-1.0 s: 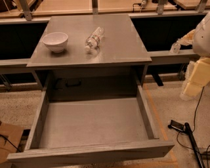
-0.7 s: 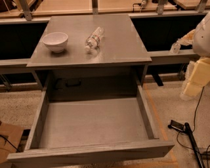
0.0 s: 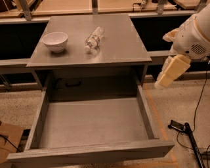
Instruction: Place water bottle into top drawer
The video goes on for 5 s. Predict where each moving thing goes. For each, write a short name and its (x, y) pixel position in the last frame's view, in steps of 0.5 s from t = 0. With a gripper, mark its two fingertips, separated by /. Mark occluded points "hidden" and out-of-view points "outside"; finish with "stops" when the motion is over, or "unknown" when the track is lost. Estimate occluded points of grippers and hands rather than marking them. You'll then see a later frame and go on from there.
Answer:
robot gripper: (158, 86)/(164, 38) (140, 75)/(154, 33) (128, 69)/(144, 29) (112, 60)/(131, 24) (101, 53)/(122, 22) (91, 49)/(115, 22) (86, 49)/(110, 25) (82, 48)/(105, 27) (80, 49)/(102, 31) (80, 46)/(99, 33) (81, 44)/(94, 36)

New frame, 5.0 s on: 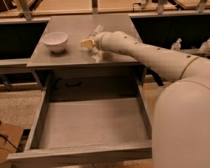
clear plastic water bottle: (95, 36) (88, 36) (88, 36) (91, 36) (95, 39) (100, 43) (104, 48) (102, 60) (96, 78) (93, 93) (90, 108)
robot gripper: (81, 44)/(94, 36) (83, 43)/(93, 38) (86, 42)/(94, 38) (90, 42)/(98, 36) (97, 45)/(104, 39) (105, 50)/(112, 42) (113, 55)/(120, 46) (112, 67)/(118, 57) (108, 85)/(113, 75) (104, 101)/(109, 91) (99, 117)/(105, 107)

